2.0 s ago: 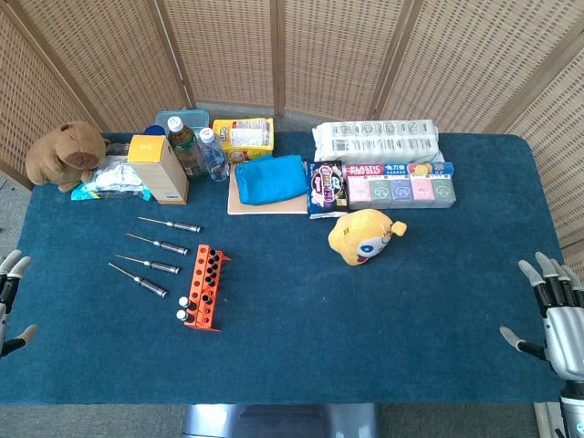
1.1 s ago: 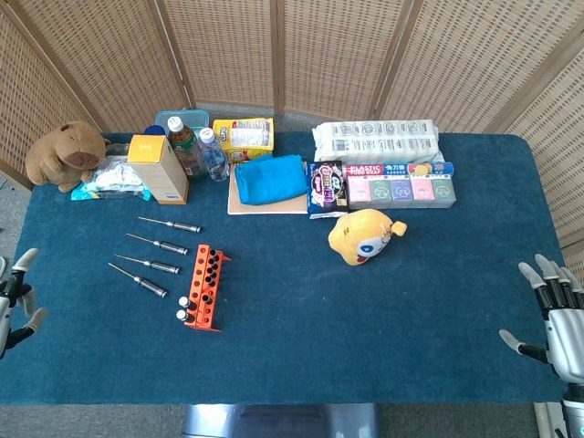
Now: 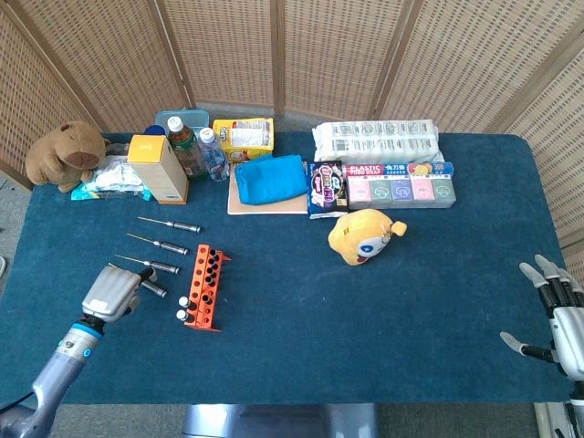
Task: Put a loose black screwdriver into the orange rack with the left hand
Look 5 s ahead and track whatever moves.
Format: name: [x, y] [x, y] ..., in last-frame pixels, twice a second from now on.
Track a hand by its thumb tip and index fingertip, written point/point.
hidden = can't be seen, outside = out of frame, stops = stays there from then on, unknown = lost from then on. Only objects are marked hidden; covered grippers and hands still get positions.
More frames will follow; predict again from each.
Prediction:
black screwdriver: [143, 282] [143, 282] [143, 282] [143, 282] [143, 282] [145, 281] [146, 279] [128, 278] [113, 277] stops
left robot hand: [138, 299]/[153, 277] [147, 301]/[163, 280] [151, 299]/[165, 282] [154, 297]/[167, 282] [158, 294]/[166, 285] [159, 294]/[166, 288] [159, 293]/[165, 288] [136, 291]/[147, 279] [118, 289]/[129, 274] [115, 285]/[125, 272] [103, 284]/[115, 273]
right robot hand: [502, 334]/[522, 265] [504, 333]/[525, 264] [506, 332]/[527, 263] [506, 332]/[528, 263] [506, 333]/[527, 264] [506, 334]/[527, 265] [505, 335]/[525, 265] [502, 336]/[522, 266] [499, 337]/[516, 268] [495, 339]/[510, 270] [487, 341]/[500, 273]

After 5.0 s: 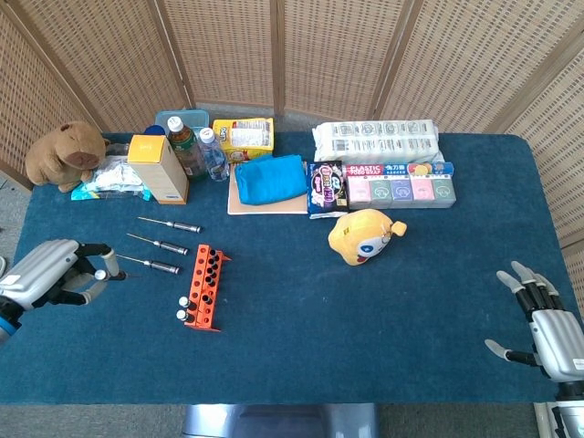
black screwdriver: [116, 276] [151, 276] [168, 284] [170, 283] [177, 283] [181, 283] [182, 286] [184, 287] [186, 289] [190, 292] [192, 294]
left robot hand: [102, 284]/[114, 273] [137, 283]/[148, 273] [156, 288]/[166, 278] [157, 285]/[168, 276] [165, 284]/[175, 276] [169, 284]/[180, 277] [171, 287]/[181, 279] [174, 289]/[184, 281] [176, 290]/[187, 283] [182, 295]/[192, 287] [184, 296]/[194, 288]
right robot hand: [486, 341]/[499, 273] [486, 341]/[499, 272] [488, 340]/[501, 272] [491, 337]/[505, 269] [492, 335]/[507, 266] [494, 333]/[509, 266] stops

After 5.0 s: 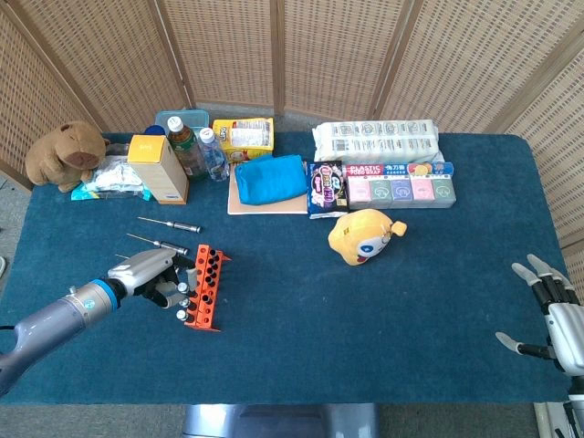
left robot hand: [184, 296]/[193, 288] [185, 296]/[195, 289] [184, 295]/[193, 287] [181, 294]/[190, 286] [179, 294]/[188, 287] [178, 295]/[188, 289] [177, 297]/[198, 277] [180, 293]/[200, 271] [203, 293]/[227, 268] [220, 304]/[215, 288] [221, 316]/[211, 300]

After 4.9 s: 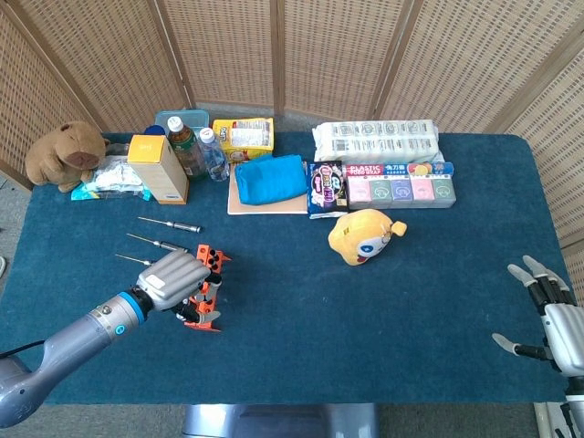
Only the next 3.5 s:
left robot hand: [219, 314]/[209, 298] [227, 323]/[217, 306] [224, 323]/[215, 308] [215, 318]/[210, 305] [203, 308]/[200, 297] [199, 298]/[196, 287] [196, 278]/[210, 251] [89, 282]/[103, 205]

